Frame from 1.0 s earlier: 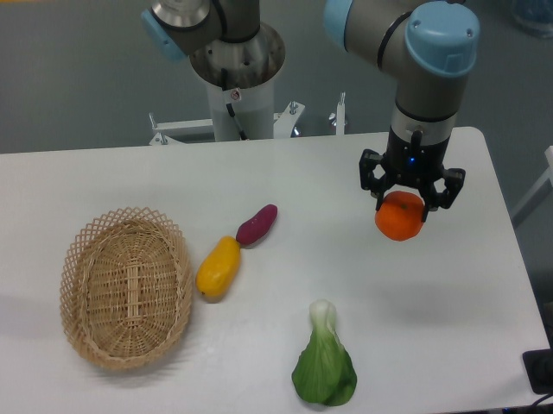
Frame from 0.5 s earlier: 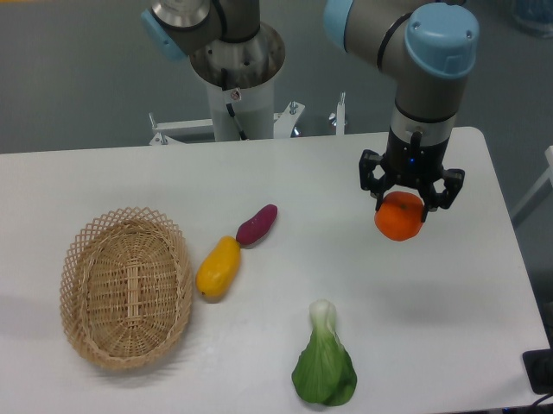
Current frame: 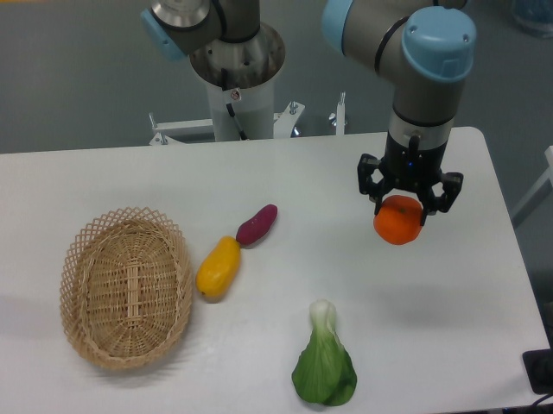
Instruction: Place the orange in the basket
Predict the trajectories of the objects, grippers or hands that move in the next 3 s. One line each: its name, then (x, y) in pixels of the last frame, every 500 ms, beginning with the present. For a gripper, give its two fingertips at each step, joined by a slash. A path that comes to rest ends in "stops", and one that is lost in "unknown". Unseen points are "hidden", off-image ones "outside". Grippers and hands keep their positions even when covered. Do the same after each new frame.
orange: (398, 219) (365, 258) (253, 292) (134, 308) (125, 312) (119, 314) (117, 313)
gripper: (418, 220)/(381, 211) (387, 257)/(348, 253) (279, 291)/(241, 291) (144, 306)/(109, 300) (137, 312)/(105, 305) (142, 314)/(105, 306) (146, 312)/(98, 302)

